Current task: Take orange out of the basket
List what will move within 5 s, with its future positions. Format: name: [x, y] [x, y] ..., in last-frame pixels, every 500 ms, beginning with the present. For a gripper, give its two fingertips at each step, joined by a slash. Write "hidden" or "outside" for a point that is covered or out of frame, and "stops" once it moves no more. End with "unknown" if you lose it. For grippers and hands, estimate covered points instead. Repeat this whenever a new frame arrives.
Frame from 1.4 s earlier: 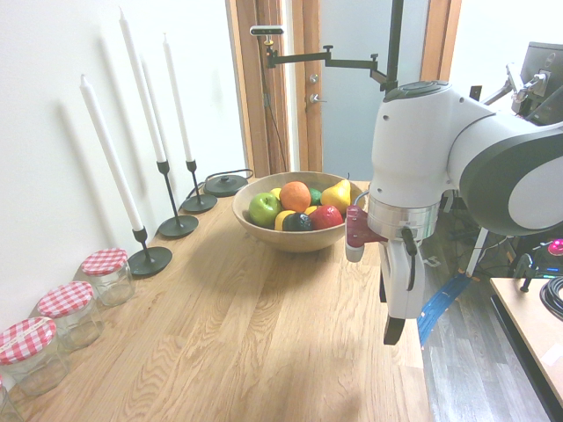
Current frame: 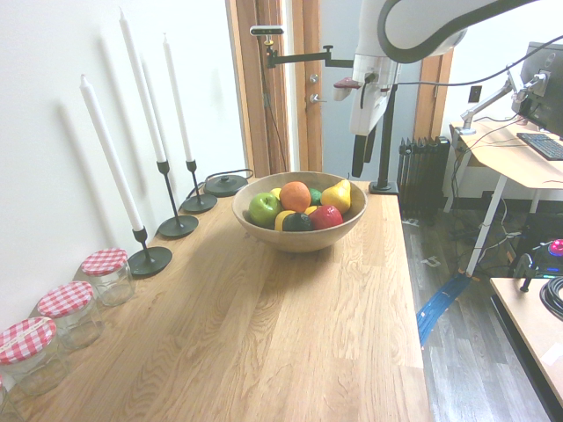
orange: [295, 197] [295, 197] [295, 197] [295, 197] [295, 197] [295, 197] [285, 179] [247, 134] [223, 162] [199, 189] [173, 288]
gripper: [365, 161]/[356, 174] [329, 157]/[319, 169] [309, 173]/[302, 187] [305, 189]/[299, 203] [302, 190]/[297, 205] [299, 192]/[295, 205] [289, 167]/[284, 178] [248, 134]/[240, 146] [213, 167]/[205, 182] [208, 180]/[200, 196] [187, 213]/[174, 234]

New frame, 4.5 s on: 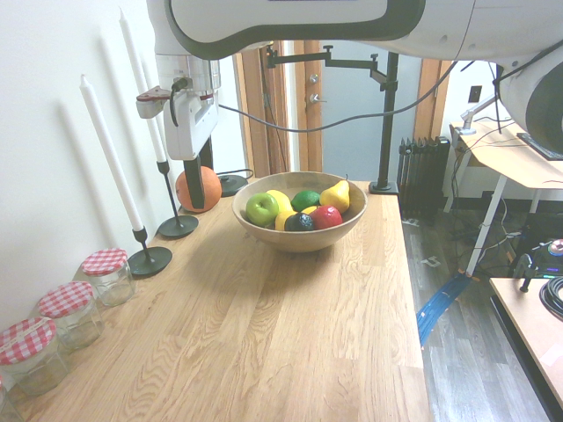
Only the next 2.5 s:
orange: [199, 189] [173, 288] [174, 348] [203, 349] [214, 353] [220, 355]
gripper: [208, 180]/[200, 196] [187, 213]/[174, 234] [191, 326]/[175, 361] [214, 333]/[199, 368] [222, 336]/[208, 370] [241, 333]/[224, 375]

